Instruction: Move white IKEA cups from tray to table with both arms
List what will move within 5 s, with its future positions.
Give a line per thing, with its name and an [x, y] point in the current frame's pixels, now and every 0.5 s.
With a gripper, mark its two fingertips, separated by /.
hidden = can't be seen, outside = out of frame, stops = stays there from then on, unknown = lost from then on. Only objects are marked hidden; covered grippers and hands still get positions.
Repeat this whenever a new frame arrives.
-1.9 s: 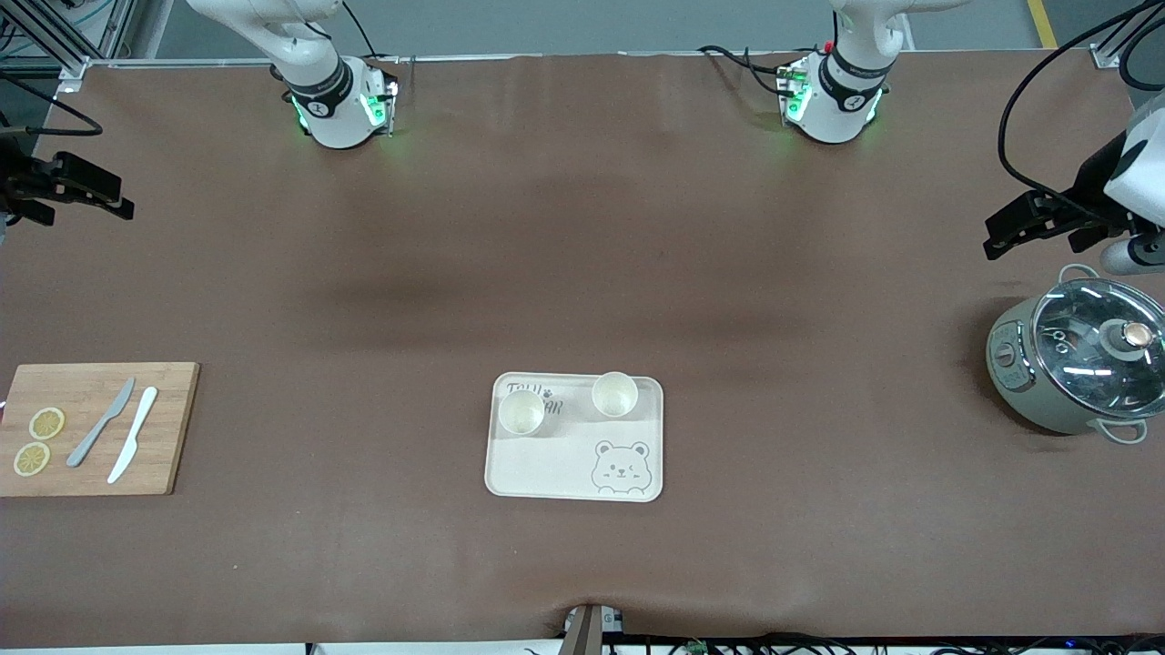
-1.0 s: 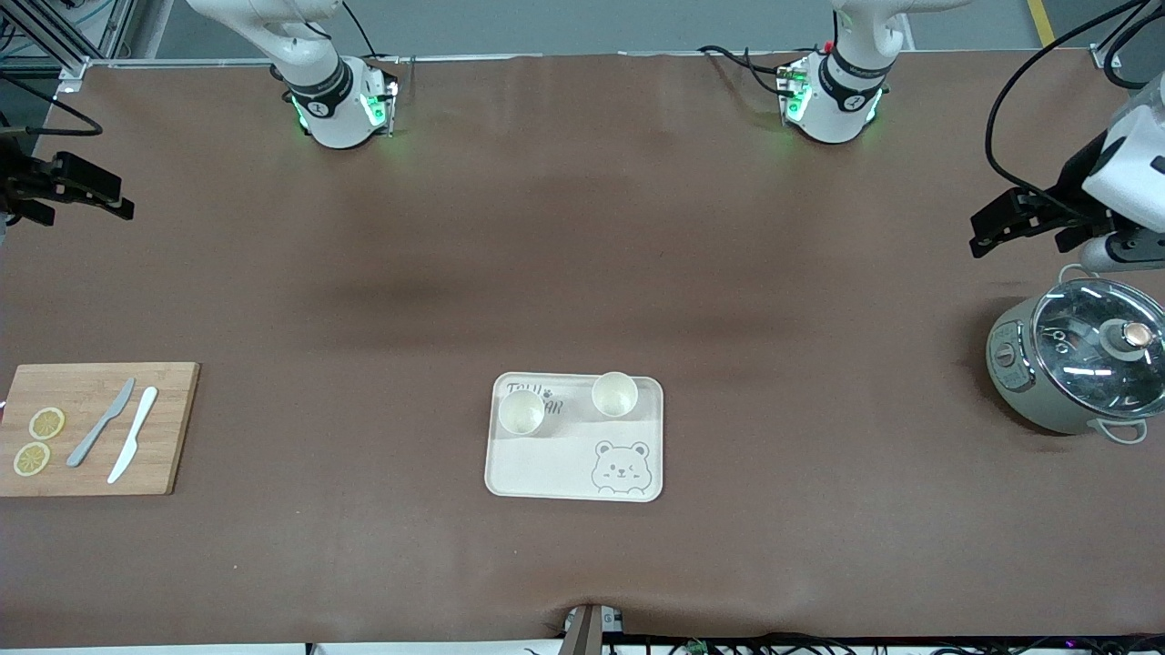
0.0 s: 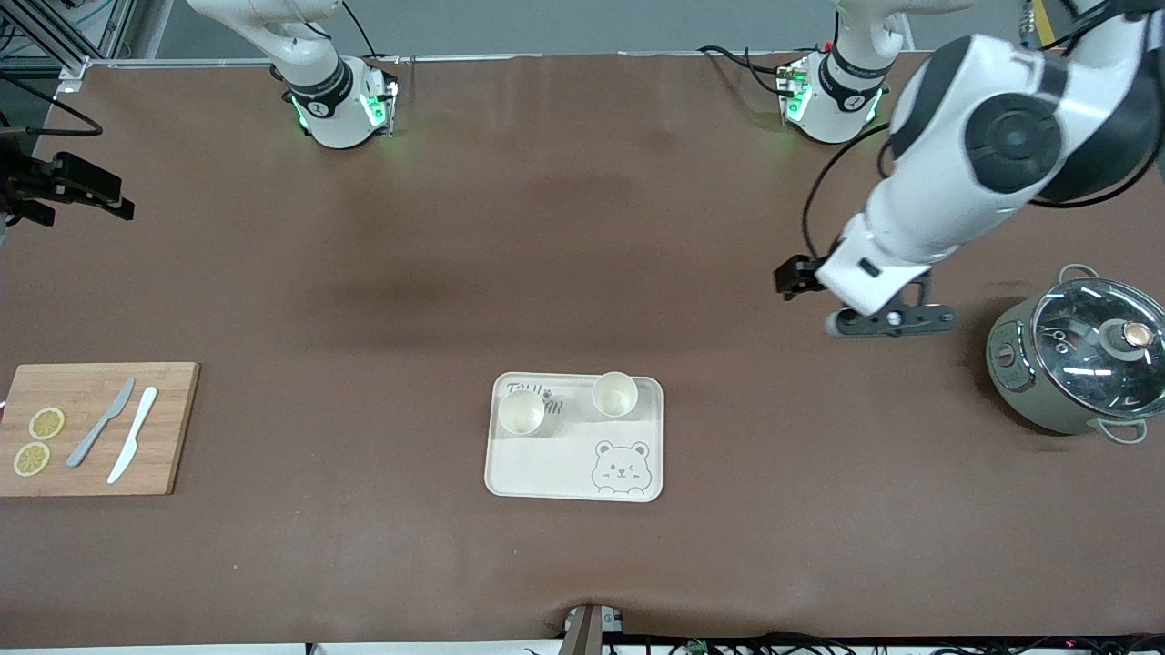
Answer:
white cup: [615, 395] [615, 395] [615, 395] [615, 395] [615, 395] [614, 395] [660, 394] [769, 391] [846, 385] [848, 374] [852, 373]
white cup: [522, 413] [522, 413] [522, 413] [522, 413] [522, 413] [522, 413] [522, 413] [522, 413] [522, 413] [522, 411] [501, 399]
robot's left gripper: [787, 294]/[853, 291] [693, 311]/[751, 302] [642, 338]/[693, 326] [624, 367]/[668, 358] [616, 388]/[649, 381] [626, 389]/[631, 388] [646, 404]/[648, 403] [790, 406]/[792, 406] [876, 377]/[878, 376] [865, 372]/[872, 370] [884, 399]/[926, 383]
robot's right gripper: [56, 218]/[129, 212] [48, 223]/[122, 217] [40, 230]/[115, 224] [87, 294]/[157, 288] [175, 368]/[237, 360] [268, 396]/[319, 398] [355, 393]/[402, 411] [431, 394]/[472, 421] [477, 380]/[515, 410] [496, 390]/[514, 403] [511, 399]/[512, 399]

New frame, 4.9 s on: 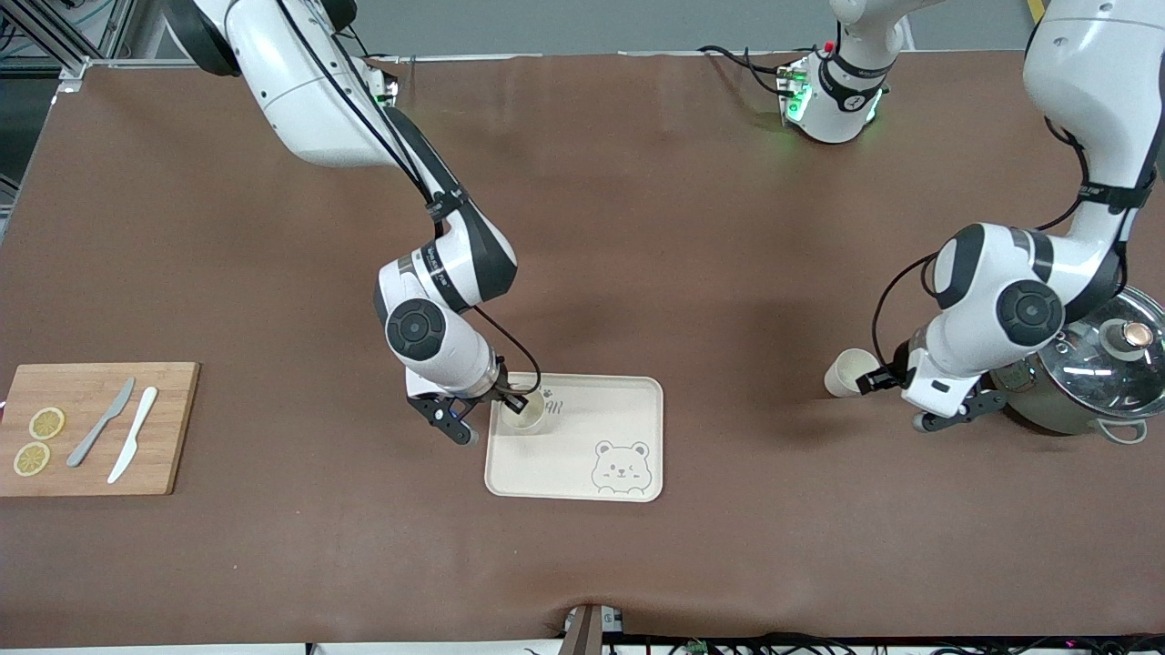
white cup: [522, 408] [447, 379] [371, 350] [302, 324] [279, 316] stops
robot's left gripper: [866, 389]/[898, 378] [941, 395]/[998, 371] [1010, 378]/[1077, 352] [1030, 339]/[1105, 314] [995, 298]/[1070, 279] [975, 251]/[1050, 239] [985, 227]/[1060, 215] [983, 229]/[1057, 218] stops
robot's right gripper: [510, 397]/[511, 398] [499, 393]/[500, 394] [370, 365]/[371, 366] [271, 321]/[272, 321] [256, 315]/[257, 315] [260, 314]/[261, 314] [241, 316]/[262, 314] [140, 348]/[199, 336] [66, 300]/[137, 288] [47, 209]/[120, 203] [44, 218]/[118, 214]

